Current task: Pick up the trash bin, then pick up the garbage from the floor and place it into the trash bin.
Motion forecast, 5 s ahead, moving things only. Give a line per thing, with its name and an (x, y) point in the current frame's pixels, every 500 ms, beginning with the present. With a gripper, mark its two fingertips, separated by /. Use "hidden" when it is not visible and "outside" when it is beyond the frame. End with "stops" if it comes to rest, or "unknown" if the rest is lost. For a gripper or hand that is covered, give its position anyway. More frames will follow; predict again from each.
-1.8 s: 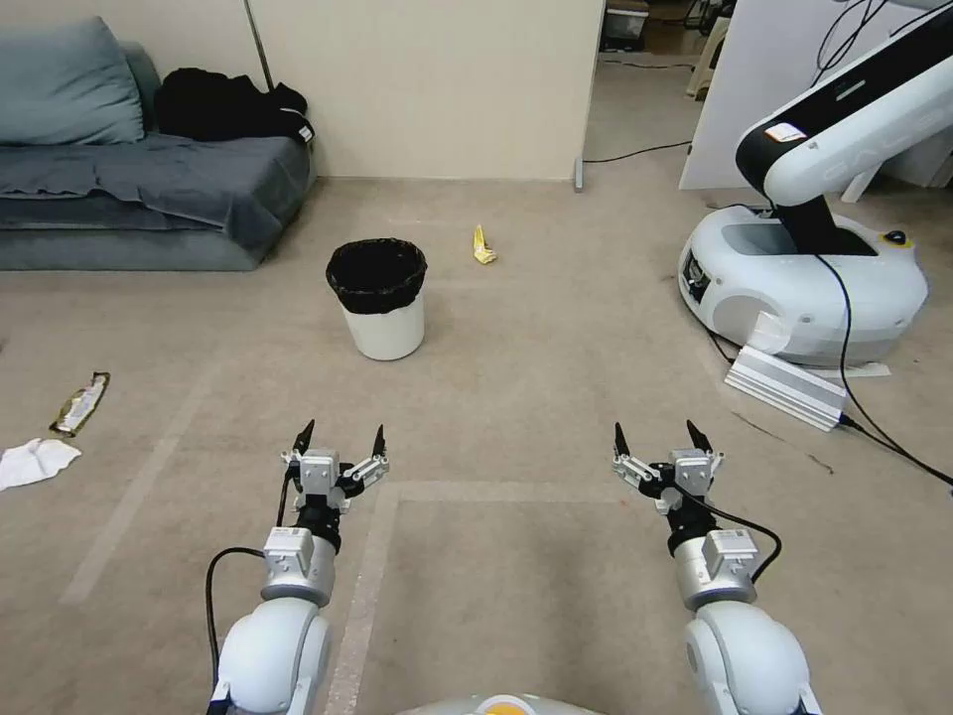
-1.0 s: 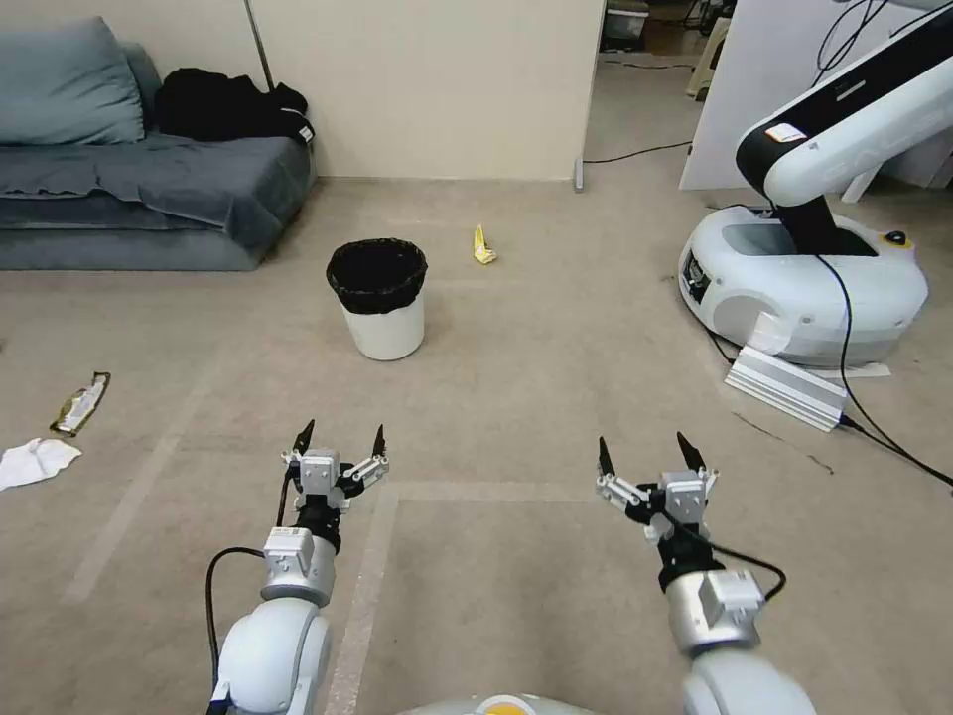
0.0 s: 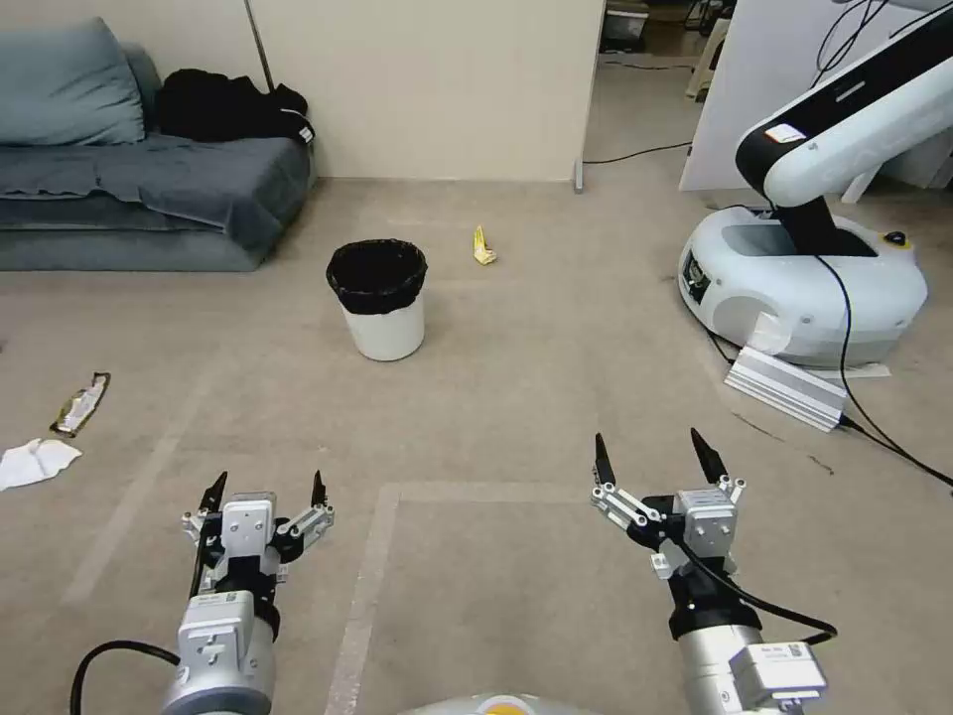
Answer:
white trash bin with black liner: (378, 296) (377, 301) (368, 326) (358, 357) (347, 392) (334, 435) (321, 486) (316, 507) stops
yellow snack bag: (482, 247) (482, 250) (481, 265) (481, 284) (481, 305) (483, 330) (485, 356) (485, 368) stops
gold and white wrapper: (80, 404) (76, 410) (42, 448) (12, 489) hidden hidden hidden hidden hidden hidden hidden
robot's left gripper: (226, 477)/(318, 473) (228, 476)/(319, 473) (228, 476)/(319, 474) (224, 476)/(316, 473) (220, 476)/(313, 471) (218, 474)/(311, 469) (217, 474)/(310, 469) (217, 475)/(310, 469) (155, 445)/(257, 432) (140, 469)/(233, 448) (203, 495)/(280, 480)

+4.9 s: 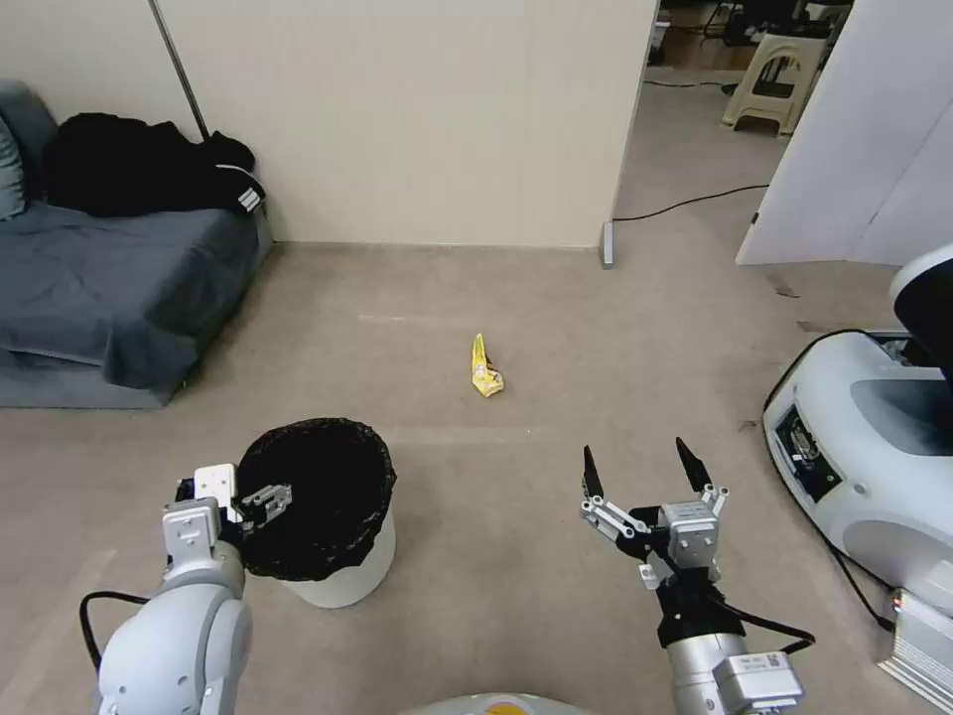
white trash bin with black liner: (316, 509) (312, 512) (308, 514) (311, 521) (323, 526) (340, 523) (352, 535) (352, 553) (330, 553) (321, 542) (329, 529)
yellow snack bag: (485, 369) (485, 369) (485, 369) (487, 369) (488, 369) (487, 369) (485, 369) (485, 369) (485, 369) (484, 379) (484, 403)
robot's left gripper: (201, 490)/(279, 475) (182, 515)/(261, 495) (198, 537)/(270, 514) (228, 544)/(265, 529) (244, 550)/(261, 542) (278, 537)/(280, 536) (276, 519)/(278, 518) (261, 558)/(263, 557) (238, 549)/(240, 548) (224, 530)/(226, 529) (237, 518)/(240, 518)
robot's right gripper: (676, 443)/(587, 451) (673, 444)/(585, 453) (667, 447)/(579, 456) (666, 447)/(578, 456) (670, 446)/(582, 454) (685, 437)/(594, 442) (692, 426)/(597, 434) (677, 425)/(583, 436) (659, 432)/(569, 447) stops

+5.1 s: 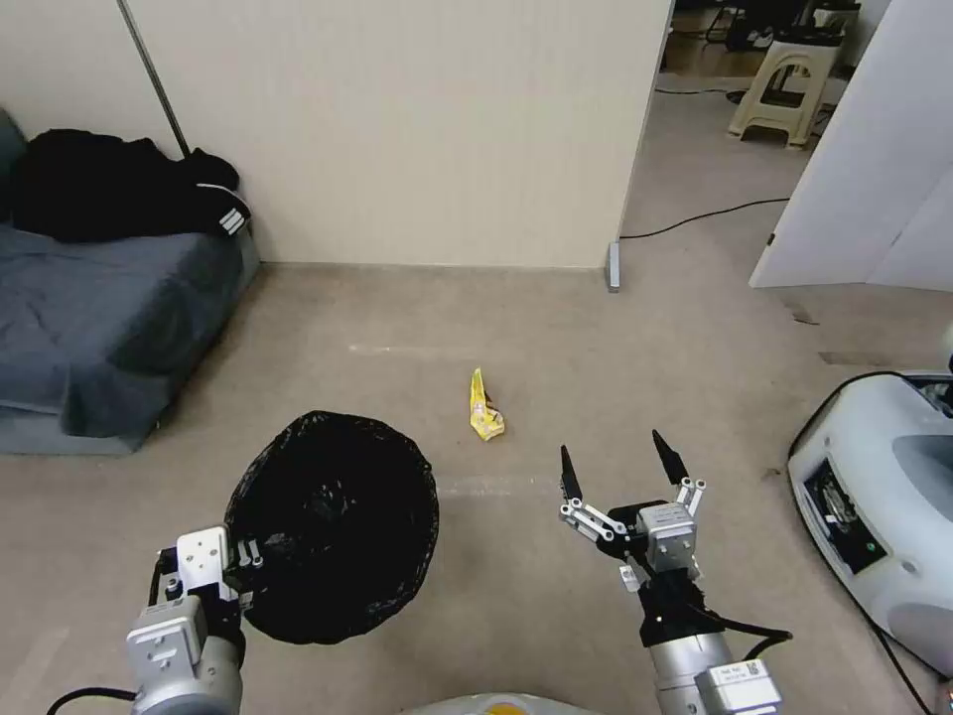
yellow snack bag: (484, 408) (485, 437) (485, 466) (485, 500) (485, 527) (488, 531) (524, 535) (567, 541) stops
robot's right gripper: (653, 436)/(565, 451) (653, 435)/(565, 450) (654, 435)/(565, 450) (652, 435)/(564, 451) (649, 432)/(560, 450) (646, 433)/(557, 453) (645, 434)/(557, 454) (644, 434)/(555, 455) (635, 435)/(558, 448) (615, 454)/(552, 462) (592, 495)/(538, 502)

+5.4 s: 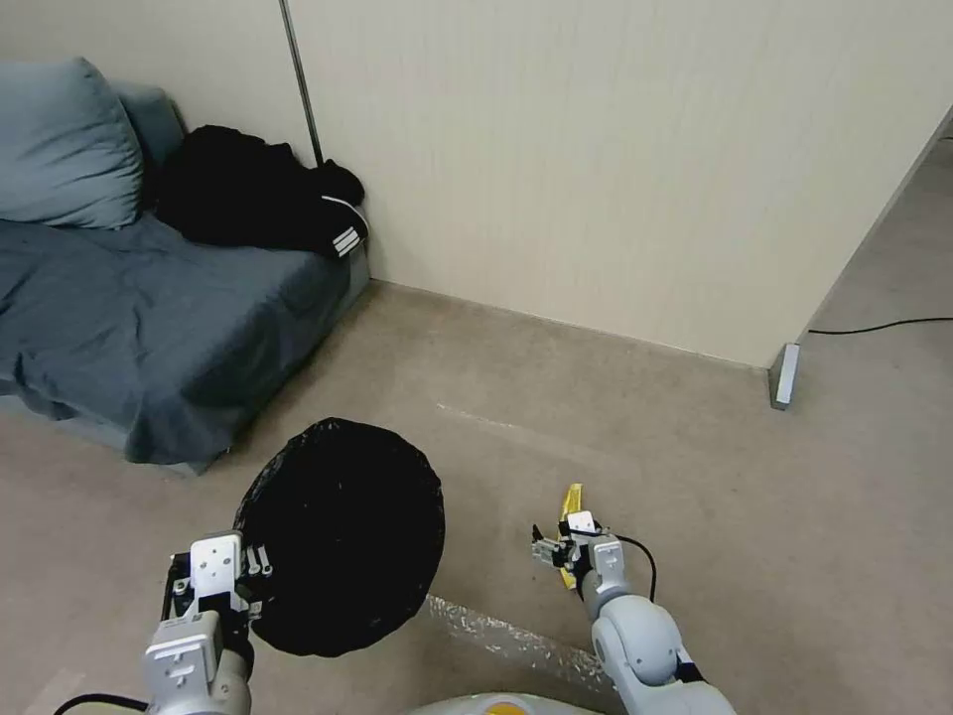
white trash bin with black liner: (340, 536) (343, 533) (342, 532) (344, 531) (355, 530) (370, 531) (379, 533) (383, 533) (379, 533) (371, 527) (366, 527)
yellow snack bag: (575, 541) (575, 541) (570, 539) (569, 528) (528, 479) (461, 432) (405, 485) (374, 519) (366, 525) (360, 518) (355, 519)
robot's left gripper: (245, 519)/(247, 518) (248, 515)/(250, 514) (247, 514)/(249, 514) (249, 513)/(252, 513) (258, 510)/(260, 510) (280, 510)/(282, 510) (285, 511)/(288, 511) (292, 511)/(294, 511) (291, 510)/(293, 510) (283, 506)/(285, 506) (279, 504)/(281, 504)
robot's right gripper: (584, 519)/(535, 527) (583, 519)/(540, 525) (573, 518)/(557, 520) (570, 517)/(569, 517) (548, 442)/(548, 442) (446, 414)/(446, 414) (373, 479)/(373, 479) (382, 481)/(365, 499) (404, 475)/(353, 529) (464, 428)/(397, 489) (606, 399)/(528, 424)

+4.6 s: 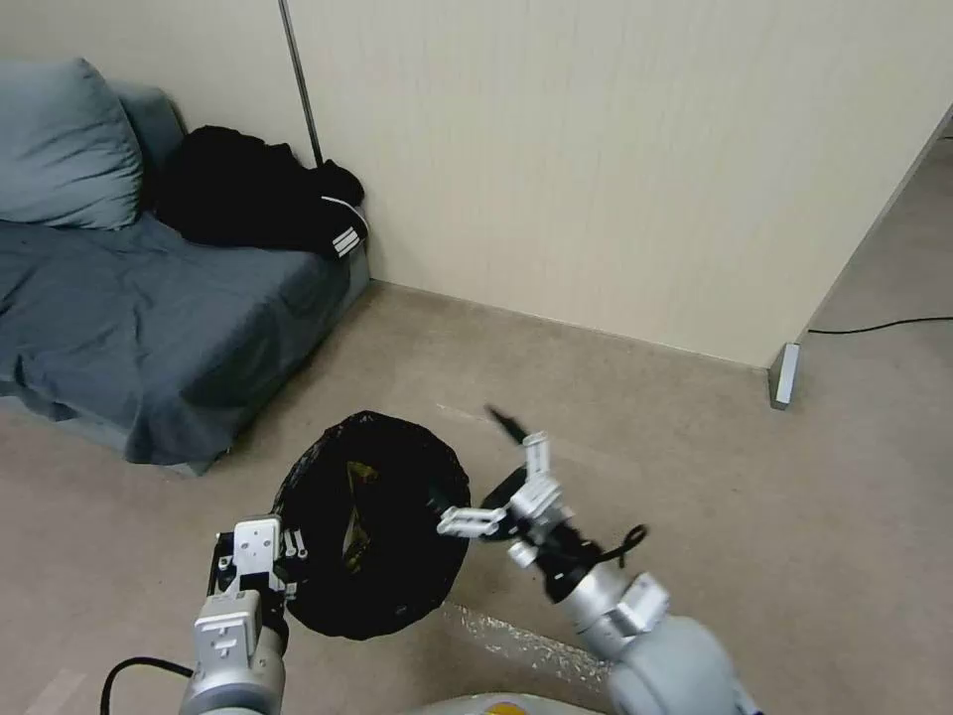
yellow snack bag: (359, 517) (354, 520) (357, 523) (360, 527) (360, 527) (359, 529) (356, 533) stops
gold and white wrapper: hidden hidden hidden (2, 572) (70, 515) (196, 443) (310, 385) (404, 364) (471, 353) (500, 354) (517, 368)
robot's right gripper: (496, 406)/(426, 461) (614, 407)/(536, 430) (617, 422)/(540, 441) (613, 423)/(536, 442) (607, 420)/(531, 440) (604, 421)/(530, 441) (601, 421)/(527, 442) stops

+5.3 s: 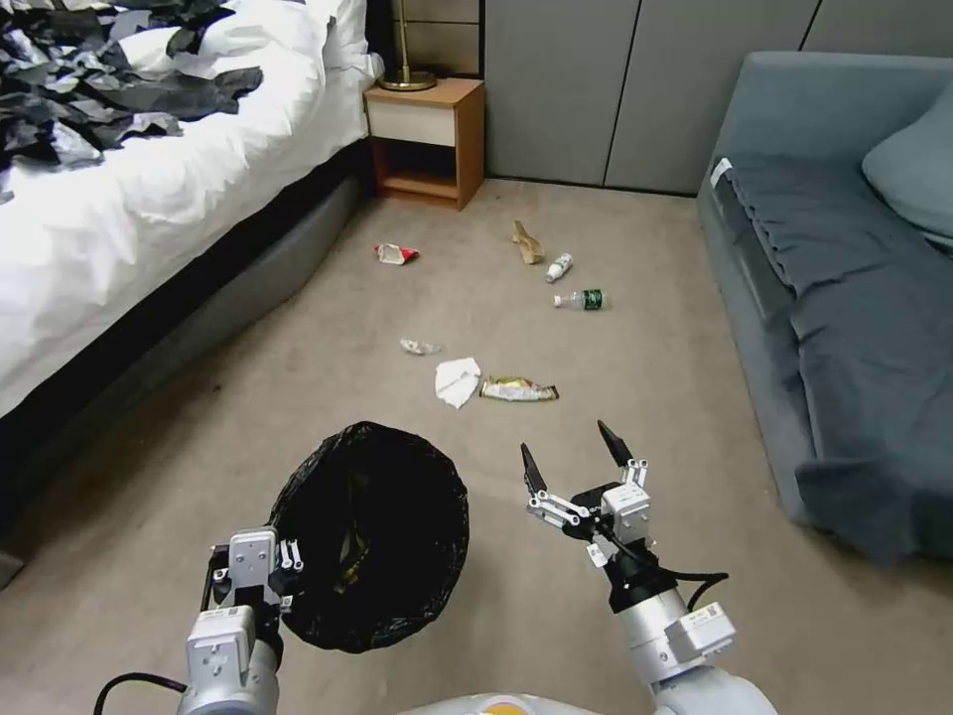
gold and white wrapper: (518, 389) (524, 448) (529, 505) (530, 512) (530, 512) (530, 512) (530, 512) (530, 512) (529, 511) (525, 510) (521, 511)
robot's right gripper: (598, 426)/(525, 449) (598, 427)/(525, 449) (597, 426)/(524, 450) (596, 420)/(523, 447) (570, 423)/(514, 455) (562, 448)/(532, 496) (549, 474)/(527, 523) (542, 483)/(519, 530) (548, 490)/(523, 532) (545, 499)/(524, 527) (532, 519)/(525, 529)

